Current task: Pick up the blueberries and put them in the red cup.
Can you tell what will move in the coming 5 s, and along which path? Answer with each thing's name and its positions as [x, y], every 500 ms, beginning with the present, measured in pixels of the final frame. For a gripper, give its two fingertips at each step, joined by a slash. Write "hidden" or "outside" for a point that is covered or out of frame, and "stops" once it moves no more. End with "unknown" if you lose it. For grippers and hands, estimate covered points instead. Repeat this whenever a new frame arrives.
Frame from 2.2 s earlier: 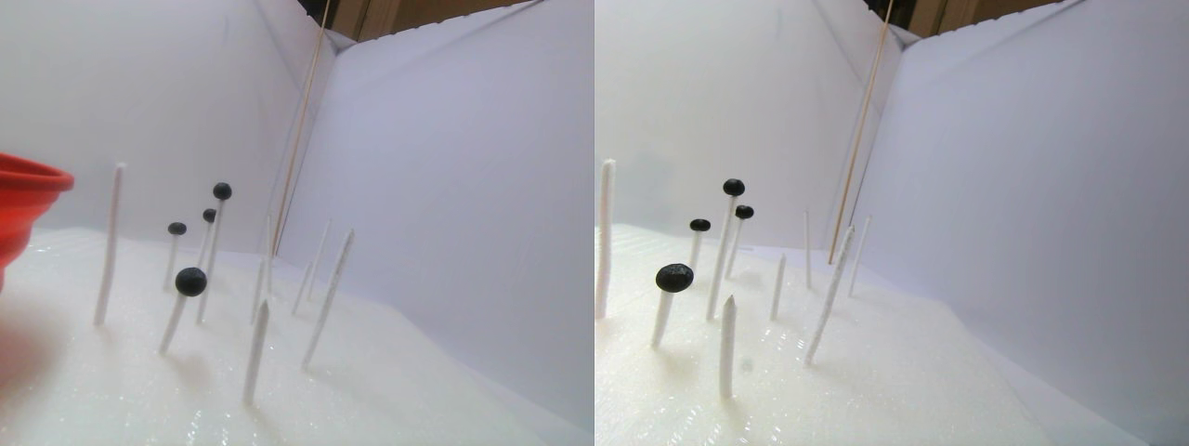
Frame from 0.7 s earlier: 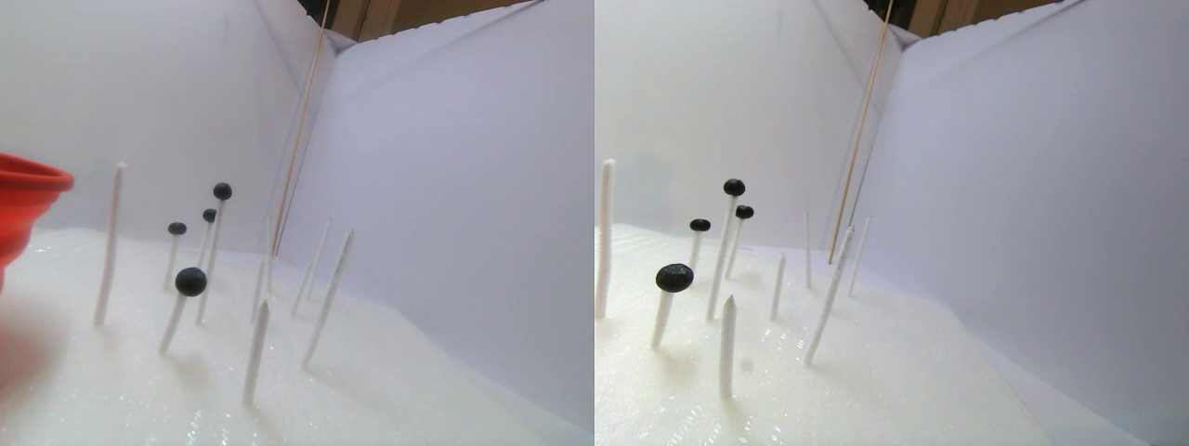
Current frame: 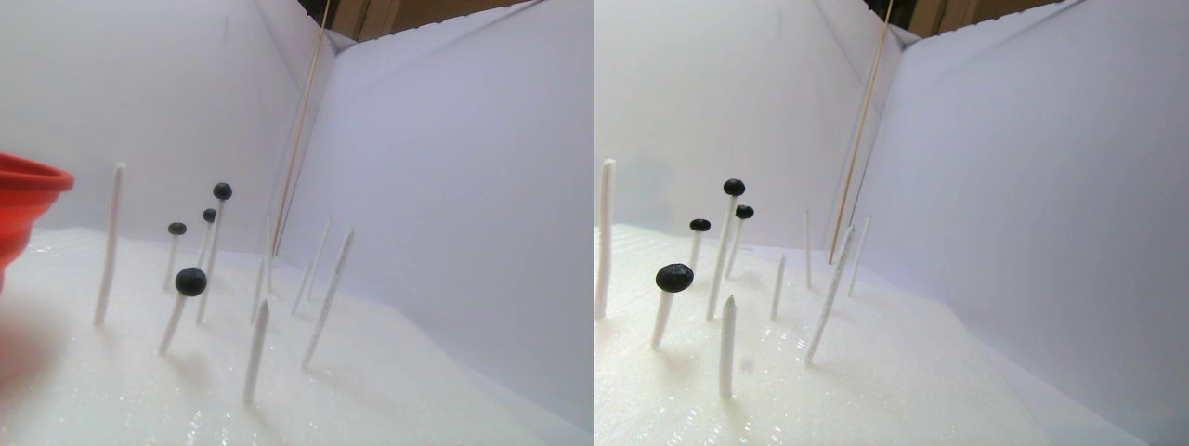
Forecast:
black gripper with red fingertips: outside outside outside outside outside outside outside outside [239, 16]/[286, 13] [234, 48]/[280, 48] [233, 79]/[277, 80]

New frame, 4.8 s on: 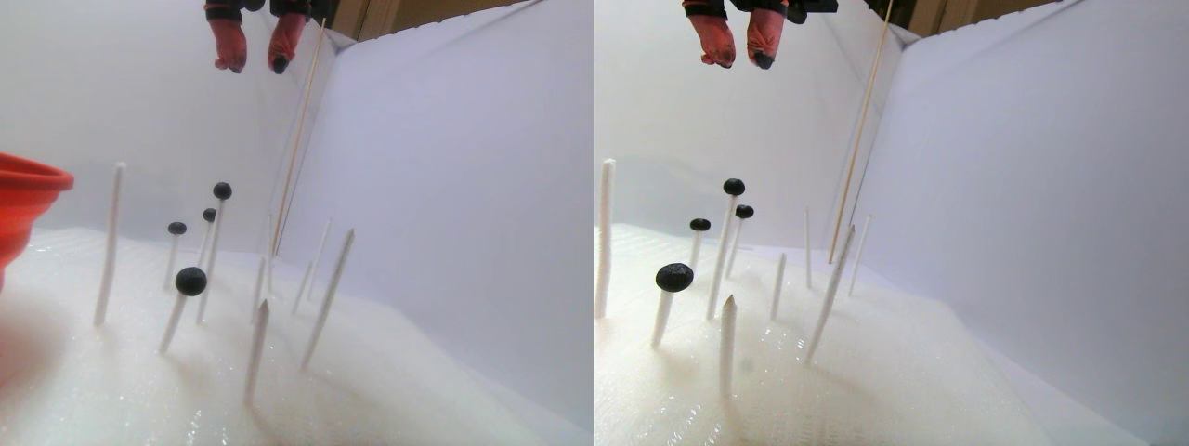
black gripper with red fingertips: [234, 69]/[279, 69] [233, 95]/[276, 97] [220, 121]/[266, 125] [215, 149]/[262, 151] [208, 172]/[255, 175] [201, 184]/[248, 187] [202, 191]/[247, 193] [202, 196]/[242, 198] [207, 197]/[240, 198] [206, 196]/[237, 198] [197, 185]/[229, 188]

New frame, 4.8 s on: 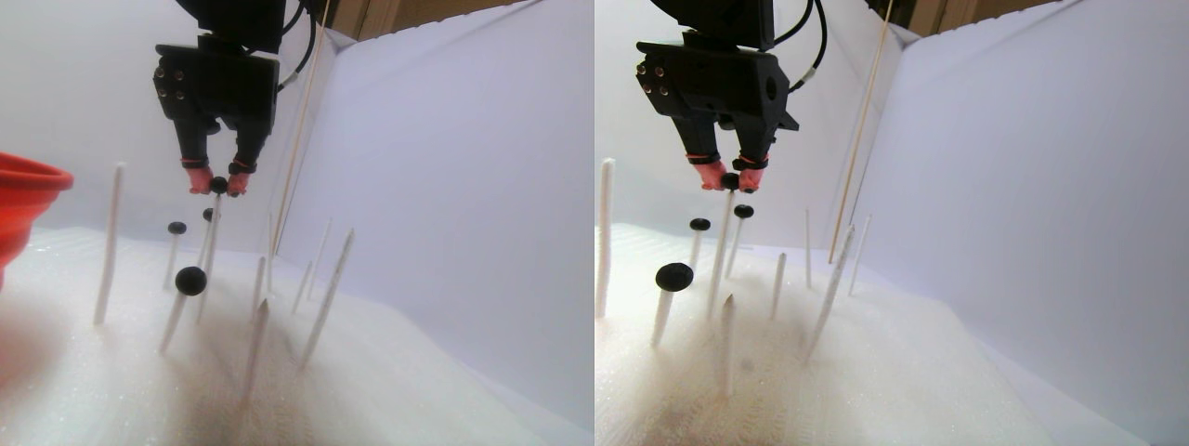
dark blueberry: [219, 184] [206, 171] [176, 162] [141, 148] [96, 128] [54, 109] [24, 95] hidden hidden hidden hidden
black gripper with red fingertips: [202, 191]/[234, 193] [190, 177]/[221, 180] [159, 169]/[192, 172] [122, 155]/[159, 160] [76, 135]/[117, 143] [33, 118]/[78, 127] [3, 105]/[50, 115] [6, 101]/[57, 114] [40, 103]/[94, 116] [78, 120]/[127, 131] [108, 139]/[154, 147]

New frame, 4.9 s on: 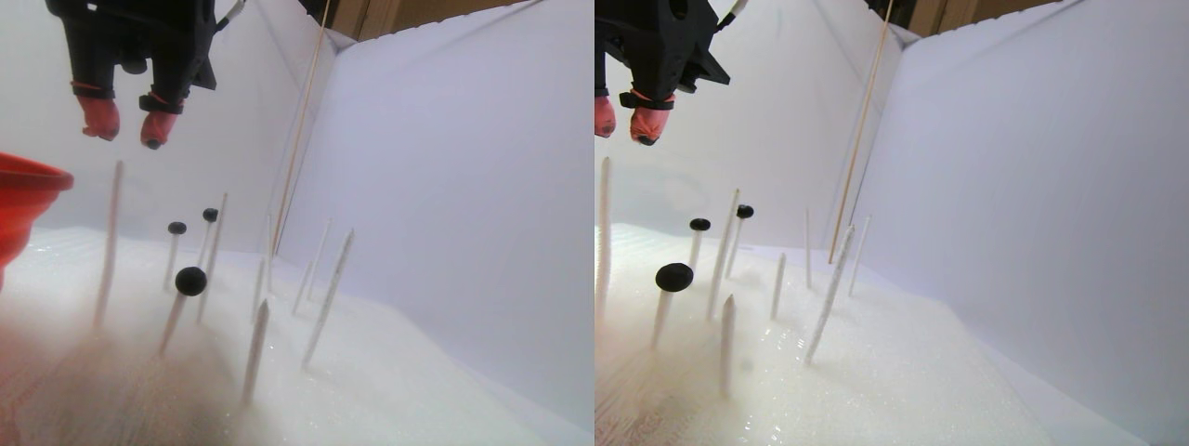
black gripper with red fingertips: [104, 136]/[151, 145] [123, 150]/[168, 157] [143, 164]/[185, 169] [155, 179]/[196, 183] [157, 194]/[197, 198] [159, 204]/[200, 208] [161, 212]/[201, 216] [163, 219]/[202, 223] [156, 226]/[195, 230] stops

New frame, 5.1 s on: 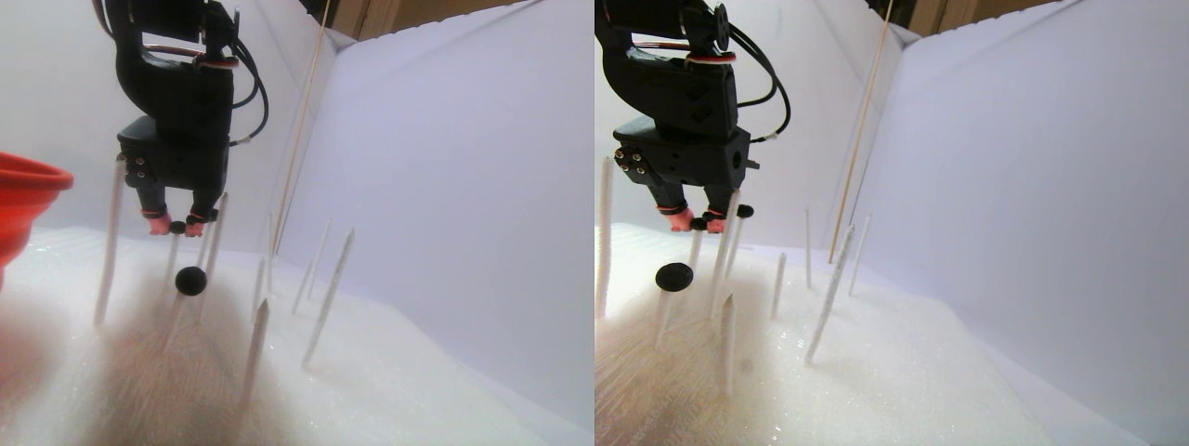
dark blueberry: [176, 229] [176, 229] [174, 220] [170, 212] [159, 201] [145, 191] [132, 173] [110, 152] [82, 134] [52, 115] [20, 100]
black gripper with red fingertips: [162, 232]/[191, 234] [162, 232]/[191, 234] [160, 225]/[189, 228] [155, 217]/[186, 221] [143, 207]/[175, 211] [128, 199]/[162, 203] [112, 178]/[147, 184] [89, 158]/[130, 165] [60, 140]/[102, 149] [30, 123]/[72, 132] [0, 108]/[42, 118]

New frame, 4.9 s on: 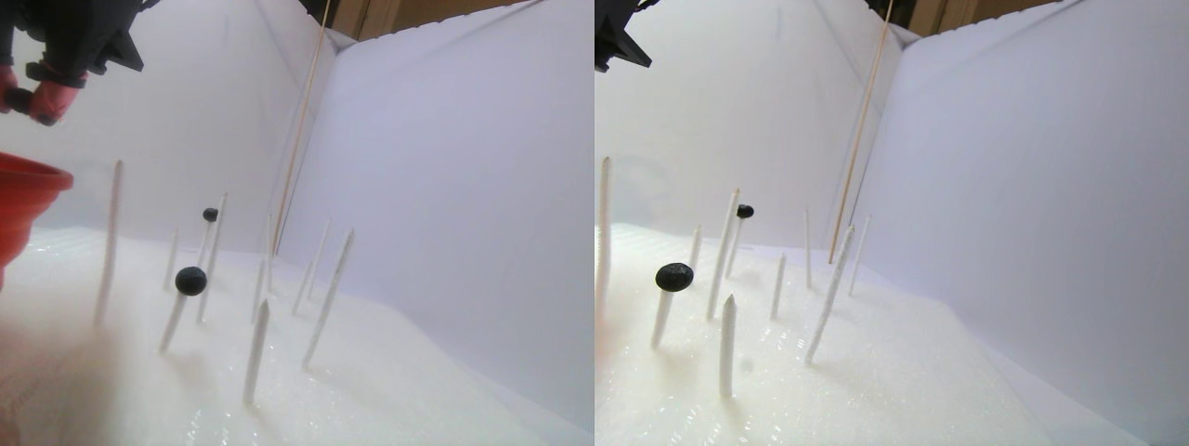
black gripper with red fingertips: [0, 110]/[43, 119] [0, 102]/[38, 114] [22, 102]/[63, 115] [49, 104]/[96, 117] [78, 105]/[129, 118] [114, 100]/[160, 110] [147, 106]/[189, 114] [170, 126]/[212, 133] [186, 139]/[225, 147] [197, 149]/[236, 156] [206, 162]/[245, 166]

